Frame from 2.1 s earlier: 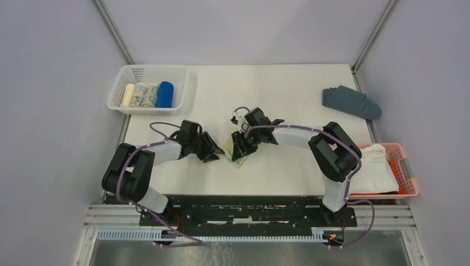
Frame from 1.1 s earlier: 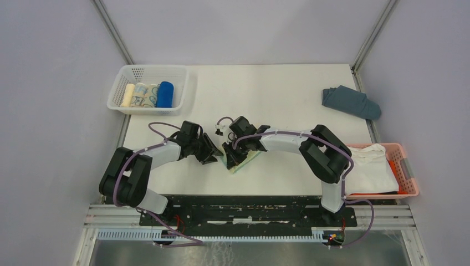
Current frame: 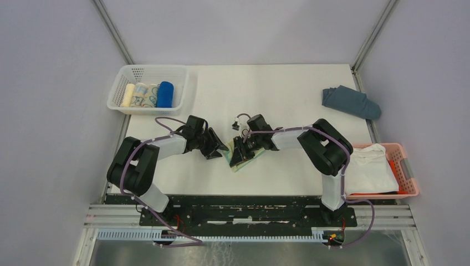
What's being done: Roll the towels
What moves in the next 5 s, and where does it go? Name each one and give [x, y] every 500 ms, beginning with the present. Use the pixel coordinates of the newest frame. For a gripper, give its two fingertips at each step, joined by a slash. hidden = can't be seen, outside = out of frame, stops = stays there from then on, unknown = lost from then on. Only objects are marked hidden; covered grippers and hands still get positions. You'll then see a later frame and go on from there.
yellow and teal towel: [245, 150] [249, 146] [252, 145] [253, 145] [252, 146] [247, 149] [248, 149] [251, 146] [255, 144] [258, 143] [258, 143]
robot's left gripper: [221, 155]/[227, 149] [225, 152]/[230, 146] [225, 152]/[230, 146] [225, 152]/[230, 146] [225, 152]/[229, 146] [223, 154]/[230, 147] [226, 155]/[231, 148] [232, 152]/[236, 149] stops
robot's right gripper: [231, 165]/[233, 164] [235, 167]/[240, 163] [238, 168]/[244, 161] [234, 167]/[241, 159] [239, 165]/[240, 165] [238, 166]/[238, 166] [240, 166]/[240, 166] [245, 165]/[249, 164] [243, 158]/[247, 155] [246, 163]/[250, 160] [247, 168]/[251, 164]

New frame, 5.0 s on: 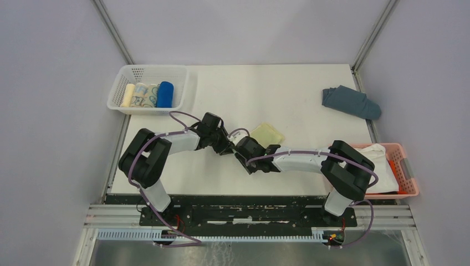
yellow and teal towel: [258, 143] [253, 143] [244, 146] [238, 151] [237, 152] [237, 151] [238, 151] [238, 150] [236, 151] stops
robot's left gripper: [233, 152]/[237, 148] [229, 153]/[232, 150] [209, 160]/[216, 152] [208, 160]/[217, 150] [217, 160]/[225, 153] [221, 156]/[221, 156] [219, 158]/[219, 158] [218, 158]/[219, 158] [219, 158]/[219, 158] [210, 159]/[216, 152] [208, 162]/[214, 154]
robot's right gripper: [247, 168]/[251, 164] [244, 166]/[248, 163] [236, 170]/[236, 170] [236, 171]/[236, 171] [236, 171]/[236, 171] [237, 169]/[239, 168] [235, 169]/[240, 162] [230, 173]/[234, 165] [230, 171]/[231, 169] stops

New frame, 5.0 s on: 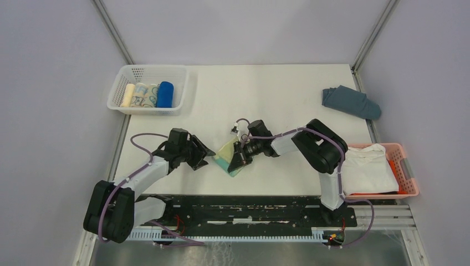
yellow and teal towel: [235, 154] [237, 153] [238, 152] [240, 151] [243, 149] [243, 149] [241, 149] [226, 158] [230, 156] [231, 155] [234, 152]
robot's left gripper: [207, 162]/[214, 153] [212, 162]/[218, 154] [220, 159]/[226, 152] [221, 158]/[226, 153] [223, 158]/[228, 152] [222, 157]/[228, 152] [222, 158]/[227, 152] [202, 162]/[211, 152] [205, 165]/[214, 155] [211, 166]/[217, 159] [215, 161]/[220, 155]
robot's right gripper: [229, 170]/[229, 170] [233, 169]/[233, 169] [234, 169]/[234, 169] [240, 164]/[245, 162] [236, 166]/[242, 159] [238, 170]/[242, 163] [240, 167]/[242, 164] [227, 176]/[228, 174] [231, 172]/[232, 172] [232, 169]/[233, 170] [235, 163]/[240, 161]

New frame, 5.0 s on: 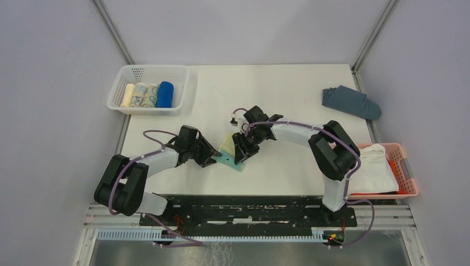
robot's left gripper: [215, 161]/[220, 155] [216, 159]/[221, 153] [216, 159]/[222, 152] [214, 158]/[222, 149] [202, 160]/[211, 150] [209, 163]/[218, 154] [216, 158]/[222, 151] [217, 157]/[223, 150] [217, 157]/[224, 150] [218, 156]/[225, 148] [206, 155]/[215, 145]
robot's right gripper: [235, 163]/[240, 161] [229, 165]/[234, 158] [233, 167]/[236, 160] [232, 163]/[233, 161] [226, 167]/[226, 167] [227, 165]/[227, 165] [229, 159]/[233, 157] [224, 164]/[230, 157] [228, 167]/[233, 159] [233, 159]/[235, 156] [229, 160]/[229, 160]

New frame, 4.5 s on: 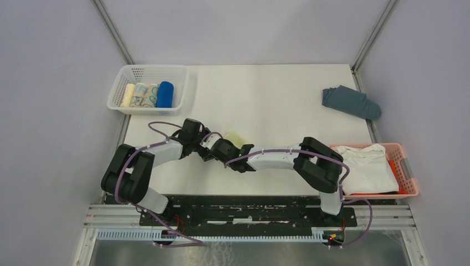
robot's left gripper: [218, 155]/[225, 148] [205, 154]/[215, 145] [206, 163]/[216, 153] [212, 160]/[220, 152] [213, 158]/[222, 150] [213, 158]/[222, 150] [214, 156]/[223, 148] [214, 156]/[223, 148] [212, 156]/[222, 147] [207, 158]/[217, 148] [213, 160]/[220, 150]
robot's right gripper: [234, 158]/[235, 156] [228, 161]/[228, 161] [226, 162]/[226, 162] [229, 159]/[232, 158] [226, 162]/[231, 154] [230, 164]/[235, 156] [231, 161]/[236, 151] [235, 159]/[240, 148] [235, 154]/[236, 152] [225, 158]/[226, 158] [226, 159]/[227, 159]

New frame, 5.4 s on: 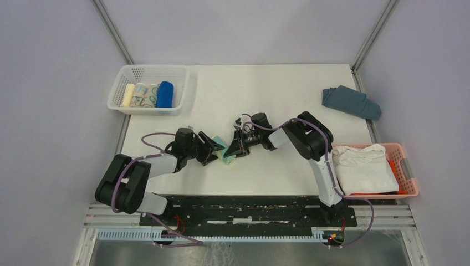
yellow and teal towel: [224, 150] [226, 147] [227, 145] [225, 145] [225, 145] [225, 145] [224, 145] [220, 137] [199, 101] [180, 84] [175, 93]
robot's left gripper: [217, 156]/[223, 147] [223, 151]/[227, 145] [224, 149]/[227, 145] [222, 149]/[226, 145] [221, 148]/[225, 145] [221, 148]/[225, 145] [220, 150]/[227, 144] [223, 148]/[227, 145] [202, 115]/[207, 113] [177, 84]/[182, 83] [174, 102]/[178, 101]
robot's right gripper: [226, 157]/[226, 158] [225, 154]/[226, 155] [228, 151]/[232, 153] [235, 153]/[240, 154] [232, 147]/[237, 149] [230, 144]/[234, 145] [230, 149]/[230, 149] [230, 150]/[231, 150] [241, 150]/[248, 148] [255, 159]/[266, 154] [258, 160]/[269, 154]

